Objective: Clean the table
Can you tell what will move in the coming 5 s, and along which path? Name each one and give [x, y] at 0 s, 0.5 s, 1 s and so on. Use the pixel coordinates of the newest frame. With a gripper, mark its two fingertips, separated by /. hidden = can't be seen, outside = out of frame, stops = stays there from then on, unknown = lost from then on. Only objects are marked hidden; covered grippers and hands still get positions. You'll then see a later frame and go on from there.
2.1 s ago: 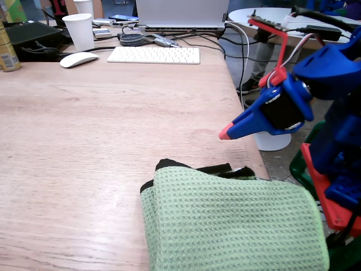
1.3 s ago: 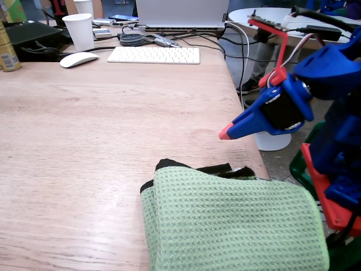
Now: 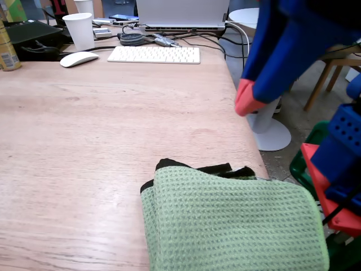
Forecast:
green folded cloth: [234, 225] [234, 225] [234, 225] [234, 225] [238, 229] [243, 235] [238, 217] [222, 163] [222, 106] [201, 71] [177, 63]
blue gripper with red tips: [241, 115]/[236, 106] [239, 102]/[234, 91] [245, 128]/[229, 99] [261, 212]/[223, 140] [257, 233]/[226, 171] [247, 237]/[230, 198] [233, 218]/[227, 197] [217, 162]/[218, 152] [219, 107]/[222, 100] [199, 68]/[202, 62] [174, 58]/[179, 50]

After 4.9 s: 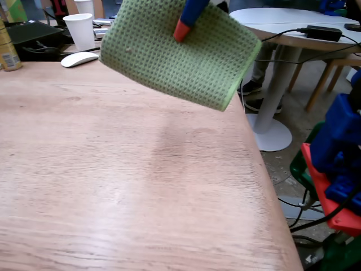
green folded cloth: [180, 46] [164, 131] [160, 170] [177, 141] [194, 112] [199, 94] [201, 78] [201, 57] [169, 41] [58, 129] [59, 183]
blue gripper with red tips: [178, 40]/[183, 34] [158, 128]/[163, 116] [153, 170]/[158, 156] [172, 142]/[175, 131] [190, 114]/[192, 106] [196, 96]/[198, 90] [200, 81]/[202, 76] [200, 58]/[203, 54] [168, 34]/[173, 30] [61, 131]/[73, 121] [68, 184]/[77, 169]

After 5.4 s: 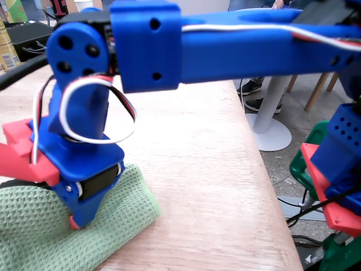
green folded cloth: [61, 227] [74, 153] [106, 107] [152, 80] [176, 64] [168, 65] [159, 66] [189, 158] [212, 218] [214, 216] [216, 214]
blue gripper with red tips: [73, 227]/[80, 208] [83, 154]/[89, 142] [112, 108]/[117, 101] [154, 81]/[158, 76] [177, 63]/[181, 59] [173, 59]/[177, 54] [168, 55]/[174, 50] [202, 149]/[200, 129] [226, 174]/[221, 149] [227, 109]/[224, 93] [228, 44]/[227, 36]

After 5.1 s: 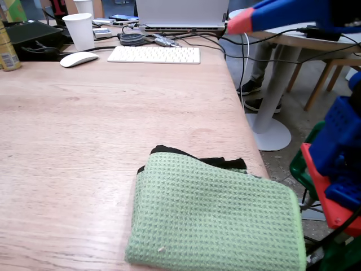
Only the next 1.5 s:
blue gripper with red tips: [228, 30]/[227, 25] [219, 73]/[218, 68] [210, 116]/[209, 112] [209, 124]/[208, 121]

